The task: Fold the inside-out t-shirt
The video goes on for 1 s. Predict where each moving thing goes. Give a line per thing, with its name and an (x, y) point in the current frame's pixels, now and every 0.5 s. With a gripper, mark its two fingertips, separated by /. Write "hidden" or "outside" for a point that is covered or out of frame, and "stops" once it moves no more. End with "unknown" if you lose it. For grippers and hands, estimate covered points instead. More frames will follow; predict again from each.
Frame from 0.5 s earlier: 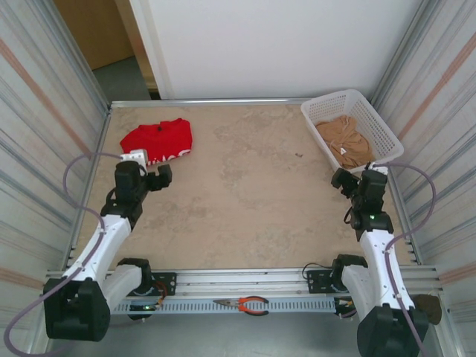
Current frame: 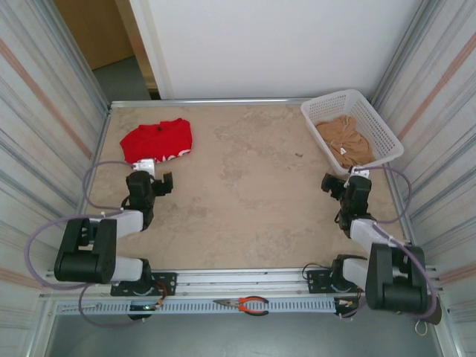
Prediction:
robot's left gripper: (140, 175)/(165, 173) (148, 165)/(172, 167) (149, 164)/(173, 166)
robot's right gripper: (331, 175)/(355, 183) (319, 168)/(343, 172) (318, 163)/(342, 166)

